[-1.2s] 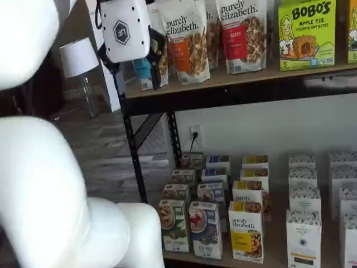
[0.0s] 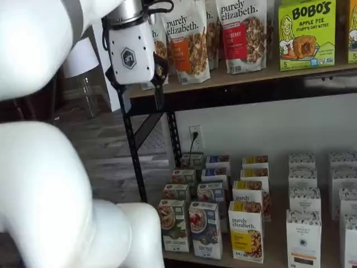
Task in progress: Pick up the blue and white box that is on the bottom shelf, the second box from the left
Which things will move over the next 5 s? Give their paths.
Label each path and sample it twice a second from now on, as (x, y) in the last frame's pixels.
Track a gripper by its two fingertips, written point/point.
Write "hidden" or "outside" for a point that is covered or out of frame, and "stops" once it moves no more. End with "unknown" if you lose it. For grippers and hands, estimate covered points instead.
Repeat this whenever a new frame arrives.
gripper: (129, 107)/(159, 105) (135, 126)/(164, 125) (140, 144)/(168, 144) (144, 164)/(170, 165) (148, 178)/(173, 178) (153, 185)/(177, 186) (159, 191)/(182, 191) (164, 195)/(186, 195) (168, 199)/(190, 199) (171, 202)/(192, 202) (175, 204)/(196, 205)

